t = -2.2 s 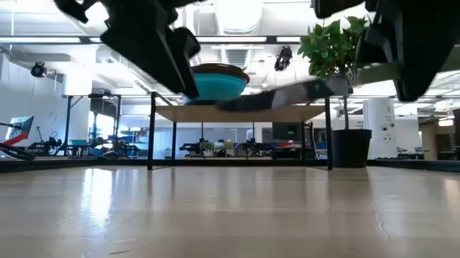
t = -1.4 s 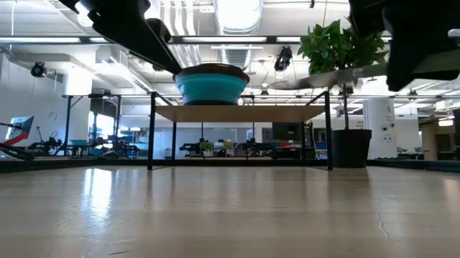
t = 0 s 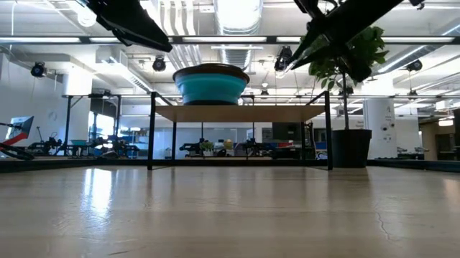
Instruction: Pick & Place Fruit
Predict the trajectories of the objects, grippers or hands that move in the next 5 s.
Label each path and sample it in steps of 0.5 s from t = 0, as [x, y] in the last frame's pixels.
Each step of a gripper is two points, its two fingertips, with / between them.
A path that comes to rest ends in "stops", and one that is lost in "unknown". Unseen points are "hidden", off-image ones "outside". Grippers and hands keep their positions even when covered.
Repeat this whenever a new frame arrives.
knife with green handle: [305, 56] [299, 55] [288, 68] [279, 78] [272, 82] [264, 87] [267, 91] [270, 94] [273, 97] [272, 101] [271, 102]
wooden shelf with black frame: [240, 119] [240, 119] [236, 119] [233, 119] stops
teal bowl: [211, 84] [211, 84] [207, 84] [205, 84] stops
robot's left gripper: [169, 48]/[166, 40] [173, 53]/[171, 47] [172, 60]/[171, 56] [172, 63]/[171, 60] [172, 64]/[171, 61] [171, 64]/[171, 61] [171, 65]/[170, 62] stops
robot's right gripper: [288, 66]/[290, 68] [279, 63]/[280, 65] [277, 85]/[279, 86] [268, 85]/[269, 86] [267, 81]/[268, 82] [254, 93]/[256, 94] [266, 102]/[268, 102] [267, 109]/[269, 109] [267, 110]/[270, 111] [267, 110]/[270, 111] [266, 107]/[273, 109]

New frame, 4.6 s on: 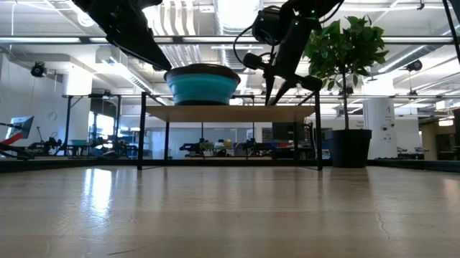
robot's left gripper: [169, 67]/[168, 64] [169, 67]/[168, 64] [168, 63]/[167, 59] [159, 43]/[157, 38] [144, 32]/[143, 32] [130, 35]/[130, 35] [117, 47]/[117, 47] [107, 53]/[107, 53] [104, 58]/[103, 58] stops
robot's right gripper: [267, 110]/[270, 111] [266, 106]/[274, 109] [264, 97]/[275, 102] [264, 62]/[275, 69] [271, 40]/[276, 45] [284, 26]/[284, 27] [301, 18]/[301, 18] outside [331, 6]/[331, 6] [350, 14]/[350, 14] [362, 27]/[362, 27]

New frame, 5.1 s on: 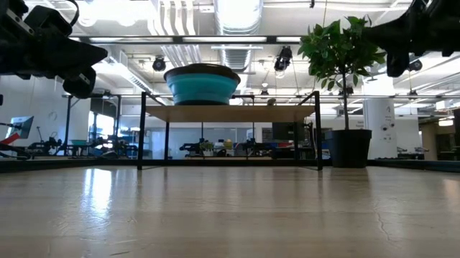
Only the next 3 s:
robot's right gripper: [360, 33]/[360, 33] [355, 59]/[355, 59] [354, 70]/[354, 70] stops

